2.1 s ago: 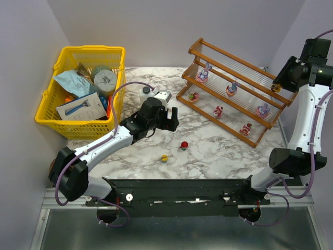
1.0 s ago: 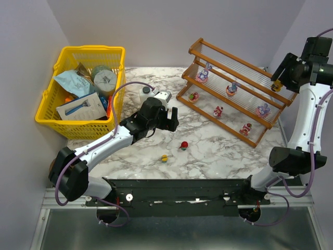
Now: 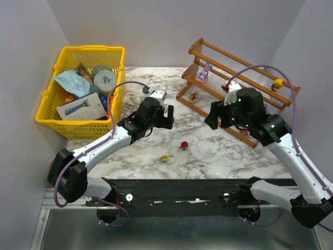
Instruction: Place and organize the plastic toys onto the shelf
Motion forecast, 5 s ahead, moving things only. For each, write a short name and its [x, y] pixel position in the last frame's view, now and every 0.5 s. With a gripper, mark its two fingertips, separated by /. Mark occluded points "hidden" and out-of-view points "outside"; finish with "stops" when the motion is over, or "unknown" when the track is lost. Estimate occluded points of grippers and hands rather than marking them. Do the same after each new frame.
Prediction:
red-haired figurine with green base: [184, 146] [184, 146] [184, 146] hidden hidden hidden [251, 81] [249, 77] [247, 70] [245, 69] [245, 68]
robot's left gripper: [157, 116]/[173, 120] [151, 114]/[168, 116] stops
robot's right gripper: [205, 120]/[218, 116] [179, 144]/[190, 138] [176, 146]/[186, 141] [179, 147]/[185, 145] [180, 129]/[186, 127] [218, 78]/[225, 78] [247, 76]/[255, 78] [248, 75]/[256, 77] [243, 69]/[250, 70] [242, 68]/[249, 69] [240, 67]/[250, 69]

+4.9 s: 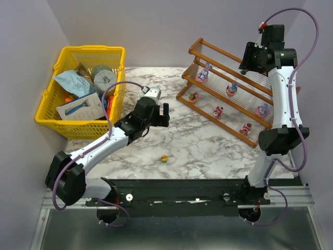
robot's left gripper: [152, 114]/[169, 117] [152, 115]/[169, 117] [152, 115]/[169, 117] [151, 114]/[168, 117] [144, 114]/[161, 114] [133, 111]/[151, 109] [132, 111]/[150, 108] [132, 111]/[150, 109] [132, 111]/[150, 109] [131, 109]/[149, 106] [135, 112]/[152, 110]
robot's right gripper: [240, 67]/[250, 69] [237, 67]/[252, 69] [237, 61]/[254, 63] [217, 79]/[233, 76] [184, 131]/[195, 124] [159, 154]/[169, 145] [158, 157]/[166, 150] [158, 162]/[165, 153] [162, 160]/[164, 157] [165, 145]/[169, 142] [195, 78]/[200, 76]

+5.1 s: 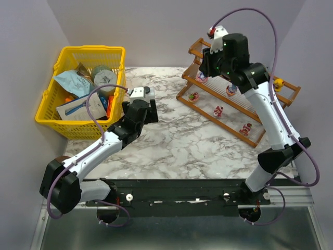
yellow-haired figurine with teal base: hidden hidden [219, 57] hidden [216, 55] hidden hidden [217, 53] [216, 52] stops
robot's left gripper: [137, 113]/[155, 112] [153, 116]/[169, 119] [158, 122]/[172, 128] [161, 125]/[175, 133] [161, 125]/[175, 133] [160, 125]/[174, 132] [159, 125]/[174, 132] [159, 124]/[173, 131] [158, 124]/[172, 131] stops
robot's right gripper: [201, 68]/[206, 66] [214, 56]/[219, 55] [214, 57]/[218, 56] [213, 57]/[218, 55] [213, 55]/[218, 54] [211, 55]/[220, 52] [212, 52]/[220, 50] [213, 51]/[219, 50] [211, 50]/[216, 49] [208, 49]/[212, 46] [209, 50]/[213, 47]

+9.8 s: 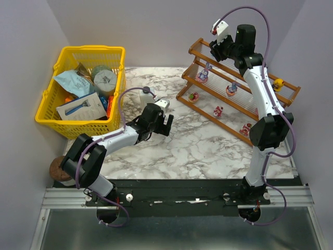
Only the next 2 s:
robot's left gripper: [156, 122]/[170, 128] [156, 122]/[170, 128] [156, 122]/[170, 128] [157, 112]/[172, 117] [150, 103]/[167, 106]
robot's right gripper: [210, 52]/[217, 45] [208, 53]/[218, 44] [206, 51]/[221, 41] [223, 46]/[242, 42] [242, 80]/[261, 85]

